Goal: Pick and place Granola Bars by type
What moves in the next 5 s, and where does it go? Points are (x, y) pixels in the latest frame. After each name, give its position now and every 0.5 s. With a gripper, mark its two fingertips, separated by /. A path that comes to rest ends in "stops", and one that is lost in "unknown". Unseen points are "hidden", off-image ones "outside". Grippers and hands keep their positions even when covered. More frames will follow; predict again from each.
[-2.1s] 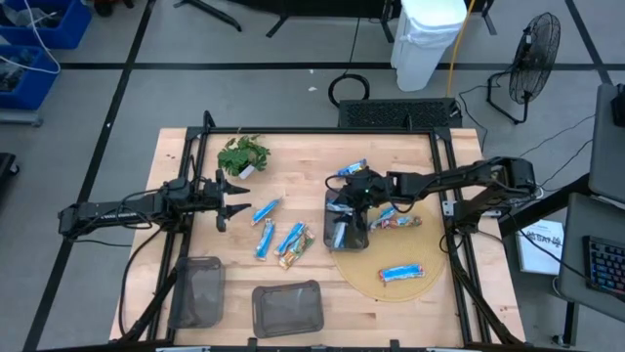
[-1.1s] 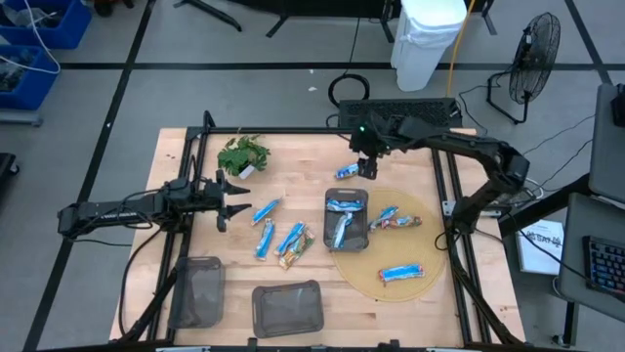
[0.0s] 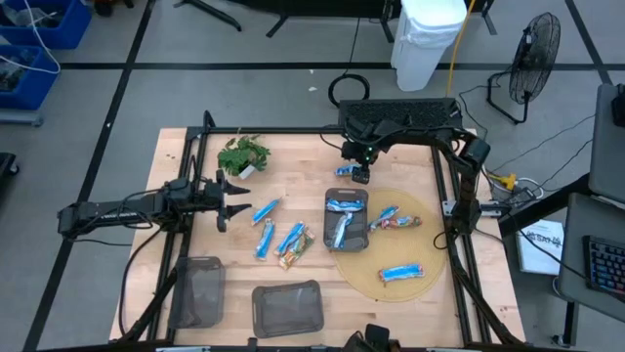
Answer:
blue granola bar: (352, 169) (353, 167) (354, 165) (353, 159) (350, 162) (345, 186) (342, 204) (342, 209) (347, 208) (361, 189) (369, 153)
robot's right gripper: (356, 172)/(359, 159) (358, 166)/(361, 158) (359, 162)/(359, 161) (358, 159)/(358, 159) (355, 151)/(355, 151) (350, 184)/(350, 184) (348, 202)/(348, 202) (338, 220)/(338, 220) (348, 207)/(348, 207) (363, 185)/(363, 185) (370, 146)/(370, 146)

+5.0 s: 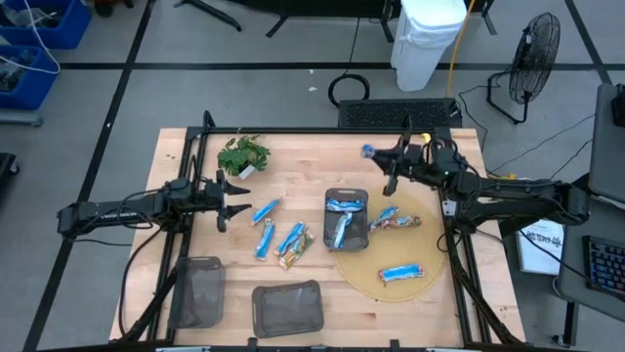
blue granola bar: (368, 154) (371, 152) (366, 172) (357, 193) (349, 213) (347, 225) (349, 230) stops
robot's right gripper: (369, 148)/(369, 148) (372, 142)/(372, 142) (360, 177)/(360, 177) (352, 211)/(352, 211) (350, 215)/(350, 215) (352, 219)/(352, 219) (352, 221)/(353, 215) (364, 215)/(365, 206) (403, 257)/(405, 249) (403, 265)/(405, 255) (404, 270)/(405, 260)

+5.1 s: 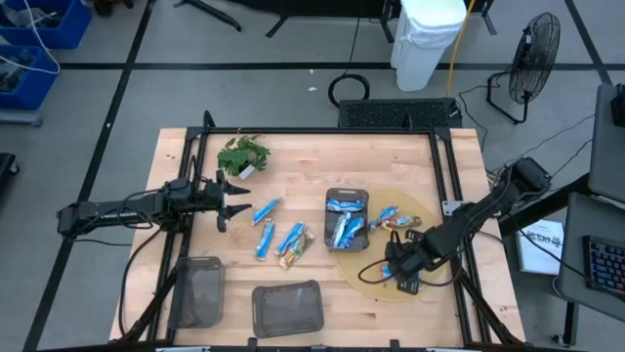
blue and multicoloured granola bar: (401, 274) (400, 275) (399, 277) (396, 275) (385, 268) (366, 270) (349, 251) (336, 226) (316, 206) (311, 198) (311, 196)
robot's left gripper: (251, 192)/(252, 205) (251, 192)/(252, 205) (251, 192)/(252, 205) (251, 192)/(252, 205) (251, 192)/(252, 205) (251, 192)/(252, 205) (250, 188)/(251, 201) (246, 176)/(247, 188) (267, 175)/(269, 189) (294, 189)/(294, 205) (309, 191)/(309, 207)
robot's right gripper: (401, 272)/(402, 262) (394, 278)/(396, 268) (395, 276)/(397, 268) (388, 271)/(388, 271) (375, 263)/(375, 263) (363, 269)/(363, 269) (345, 248)/(345, 248) (332, 223)/(332, 223) (312, 198)/(312, 198) (309, 192)/(309, 192) (309, 191)/(309, 191)

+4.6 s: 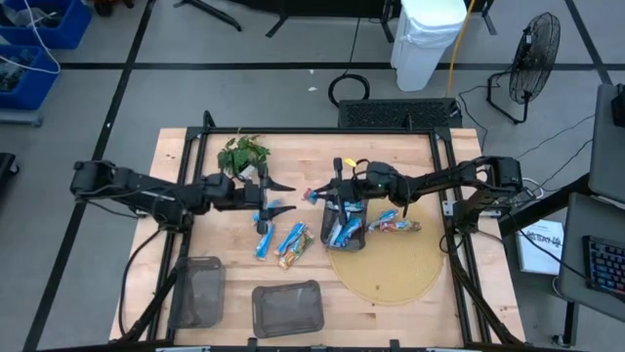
blue and multicoloured granola bar: (311, 197) (311, 196) (311, 195) (310, 195) (309, 196) (305, 196) (294, 196) (282, 194) (278, 196) (276, 215) (275, 245)
robot's left gripper: (296, 190)/(296, 206) (311, 190)/(311, 206) (309, 176)/(312, 191) (310, 183)/(312, 195) (311, 192)/(311, 193) (309, 191)/(309, 193) (298, 194)/(298, 195) (280, 188)/(280, 190) (277, 188)/(277, 189) (277, 210)/(277, 211) (284, 243)/(284, 244)
robot's right gripper: (309, 191)/(309, 191) (309, 191)/(309, 191) (309, 191)/(309, 191) (309, 191)/(309, 191) (309, 192)/(309, 191) (313, 192)/(314, 177) (350, 198)/(350, 181) (377, 190)/(380, 176) (385, 190)/(389, 176) stops

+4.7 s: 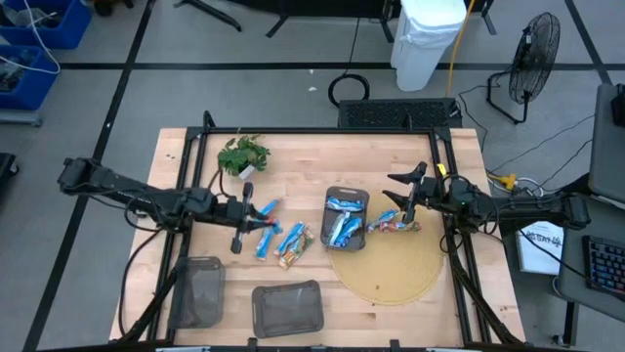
blue and multicoloured granola bar: (274, 226) (276, 258) (277, 291) (277, 303) (280, 306) (283, 307) (294, 315) (296, 319) stops
robot's left gripper: (276, 223)/(276, 224) (290, 251)/(290, 252) (291, 293)/(291, 294) (294, 300)/(294, 301) (297, 304)/(297, 306) (298, 304)/(297, 305) (299, 300)/(297, 308) (300, 298)/(296, 306) (311, 279)/(307, 287) (301, 225)/(300, 233) (276, 194)/(276, 201)

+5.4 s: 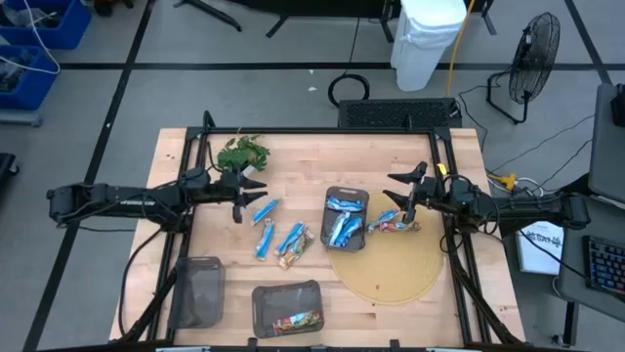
multicoloured granola bar: (399, 226) (399, 226) (399, 226) (399, 226) (399, 226) (400, 226) (400, 226) (401, 227) (401, 227) (401, 227) (381, 224)
robot's left gripper: (267, 185)/(267, 192) (261, 179)/(261, 185) (260, 181)/(261, 188) (260, 181)/(261, 188) (259, 175)/(260, 182) stops
robot's right gripper: (385, 190)/(389, 177) (386, 188)/(390, 175) (388, 186)/(391, 174) (383, 193)/(388, 181) (404, 217)/(409, 208) (398, 229)/(403, 218) (399, 229)/(404, 221) (400, 228)/(402, 224) (401, 229)/(401, 229) (397, 228)/(397, 227) (376, 220)/(376, 220)

